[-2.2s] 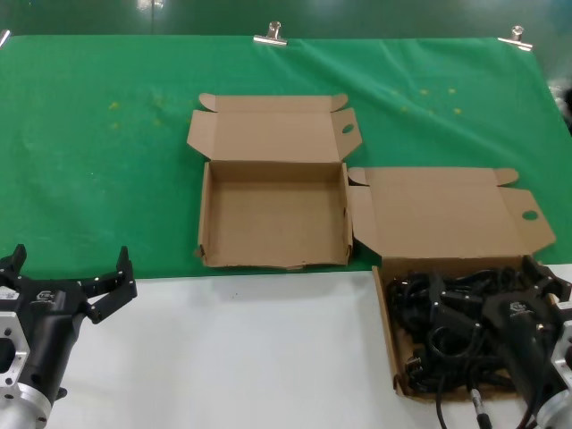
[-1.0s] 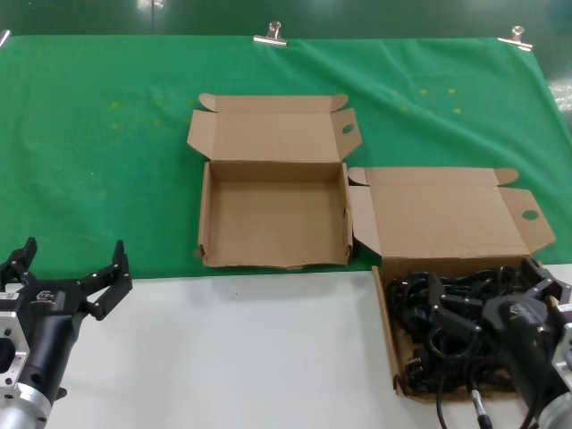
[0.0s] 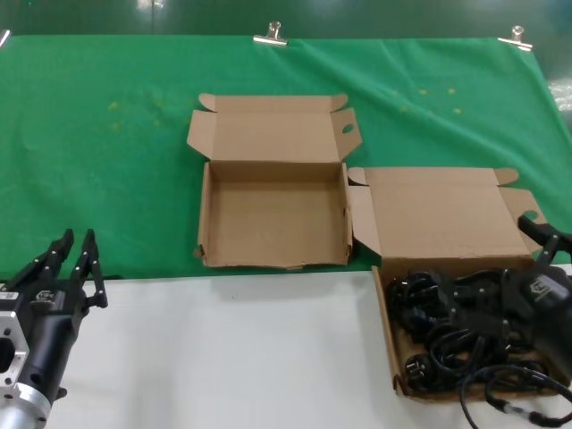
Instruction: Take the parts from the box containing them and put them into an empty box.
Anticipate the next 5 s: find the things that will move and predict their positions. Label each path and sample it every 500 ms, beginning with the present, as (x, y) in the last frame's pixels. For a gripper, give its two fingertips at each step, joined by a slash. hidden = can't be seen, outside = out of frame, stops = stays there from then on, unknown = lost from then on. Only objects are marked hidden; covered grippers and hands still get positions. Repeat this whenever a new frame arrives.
black coiled power cord: (472, 331) (472, 331) (472, 331) (472, 331) (472, 331) (473, 330) (475, 330) (479, 327) (484, 315) (472, 292) (418, 255)
right gripper: (433, 273)/(521, 219) (456, 323)/(497, 242) (479, 373)/(474, 265) (494, 333)/(480, 239) (485, 349)/(475, 266) (480, 338)/(473, 281) (476, 326)/(471, 295) (474, 321)/(471, 308) (479, 313)/(477, 305) (473, 294)/(471, 286) (422, 259)/(421, 251)

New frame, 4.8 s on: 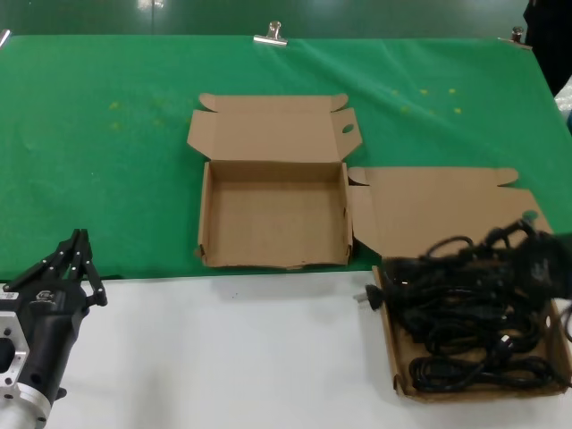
black coiled power cord: (449, 272) (373, 230) (313, 218) (273, 209) (273, 217) (278, 232) stops
left gripper: (77, 230)/(85, 230) (77, 230)/(85, 230) (77, 230)/(85, 230) (77, 230)/(85, 230) (77, 230)/(85, 230) (76, 230)/(85, 230) (72, 230)/(88, 230) (62, 230)/(98, 231) (41, 235)/(113, 237) (26, 242)/(122, 244) (22, 245)/(124, 247)
right gripper: (455, 275)/(453, 267) (373, 235)/(372, 226) (315, 221)/(314, 212) (275, 212)/(275, 203) (272, 222)/(271, 205) (281, 239)/(280, 188) (290, 241)/(296, 169) (310, 249)/(325, 169) (336, 265)/(369, 187) (363, 272)/(417, 208) (398, 274)/(472, 232)

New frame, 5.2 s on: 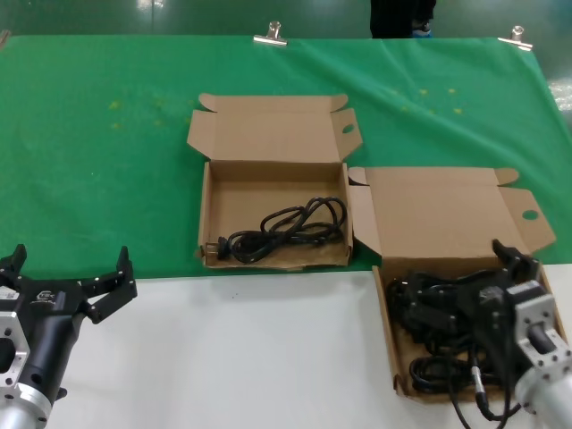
right gripper: (412, 274)/(494, 241) (437, 274)/(528, 257) stops

